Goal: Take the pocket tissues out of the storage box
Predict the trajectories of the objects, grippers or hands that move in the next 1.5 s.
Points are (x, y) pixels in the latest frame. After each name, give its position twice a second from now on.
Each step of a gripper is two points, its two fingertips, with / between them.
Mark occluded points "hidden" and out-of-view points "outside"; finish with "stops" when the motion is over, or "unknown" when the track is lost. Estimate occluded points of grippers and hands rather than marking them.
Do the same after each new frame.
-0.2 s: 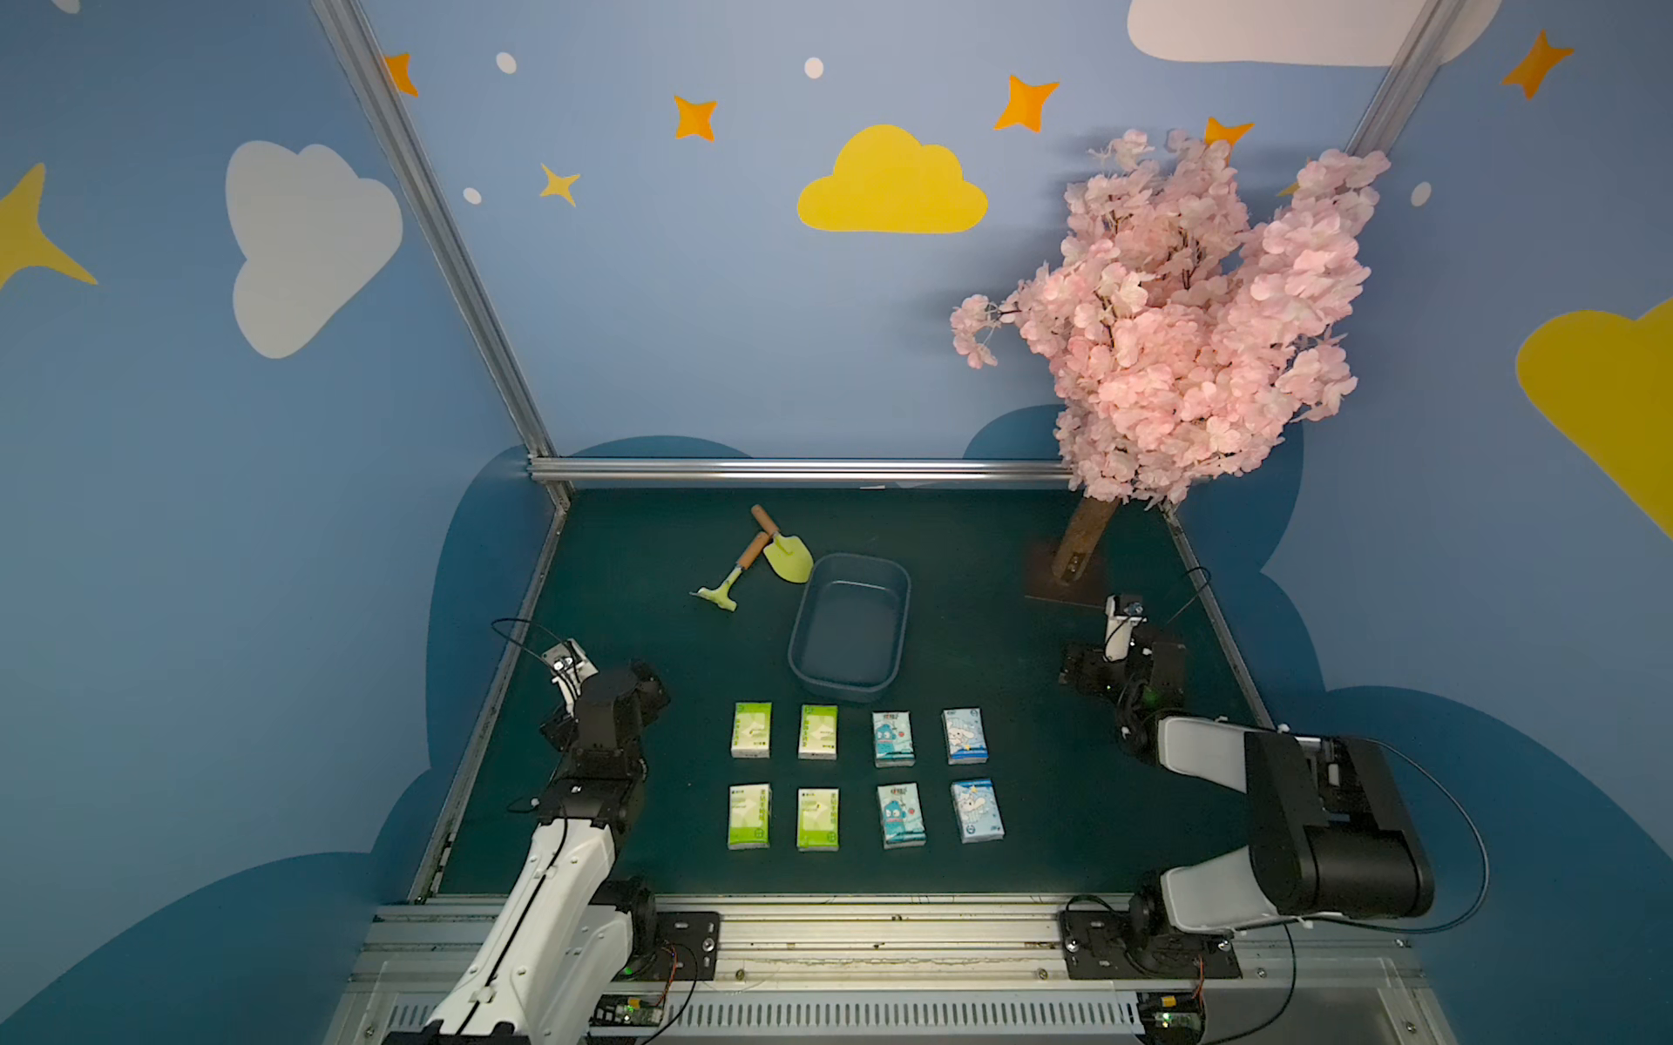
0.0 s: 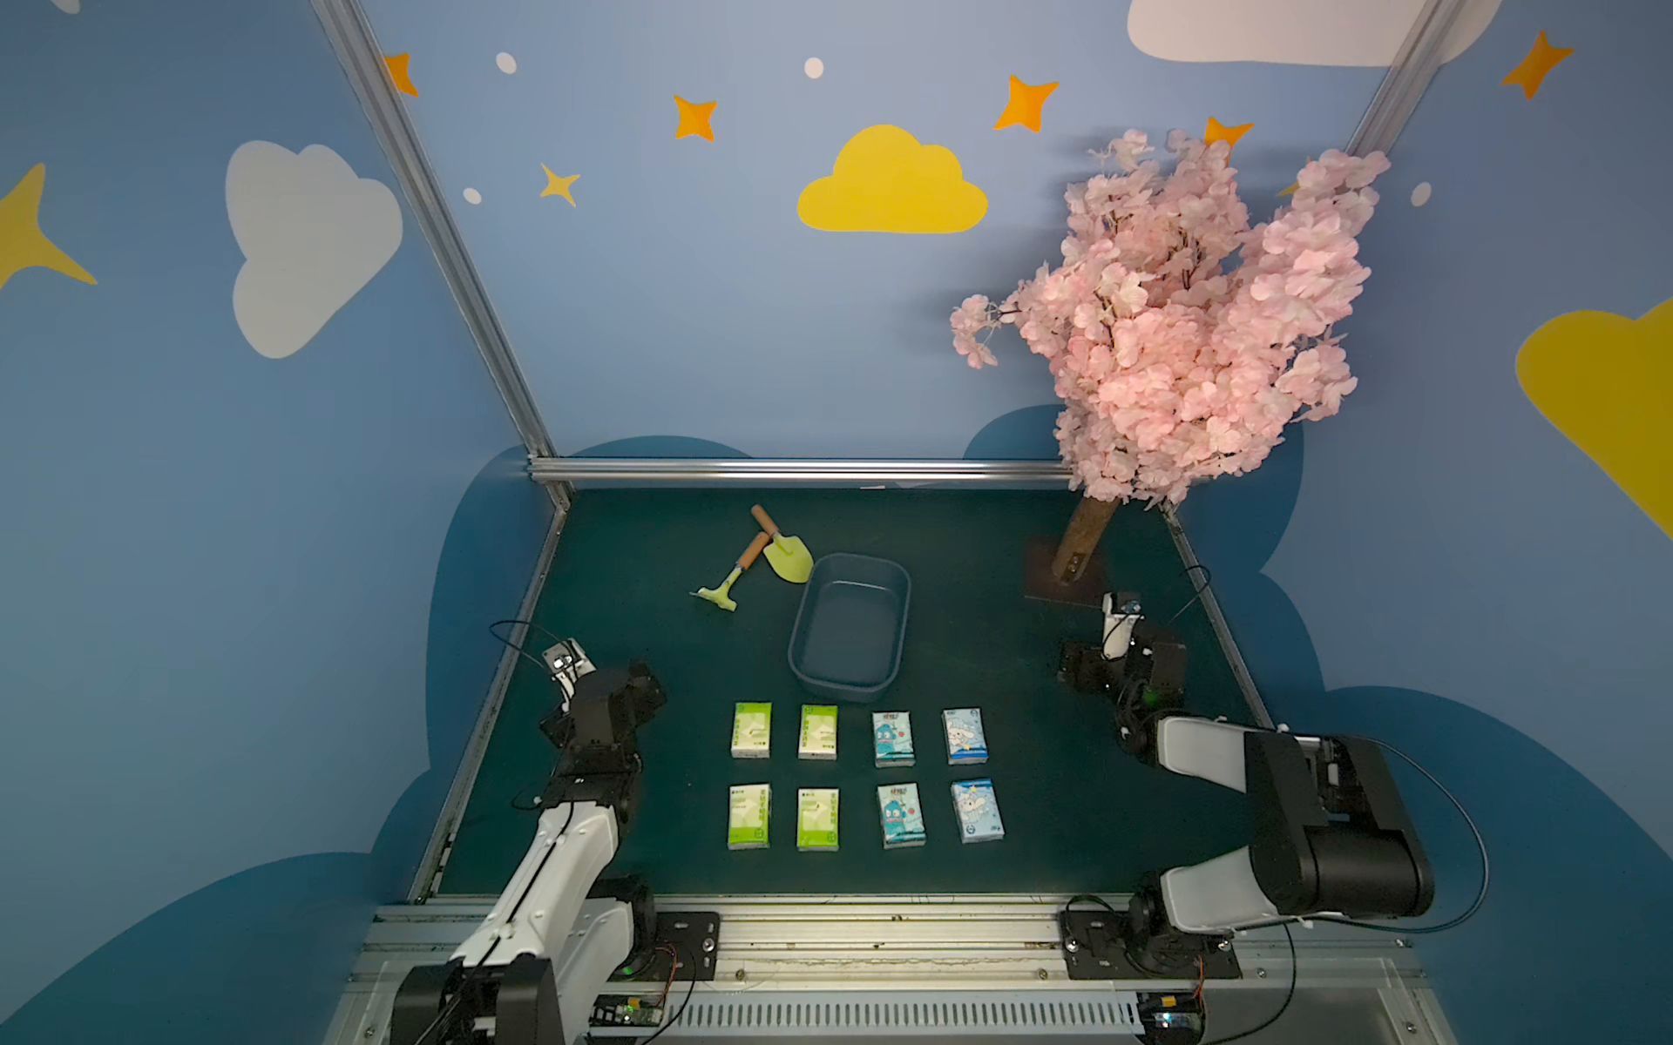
left gripper: (661, 698)/(643, 671) (687, 689)/(677, 658) (708, 682)/(704, 648) (714, 679)/(711, 645)

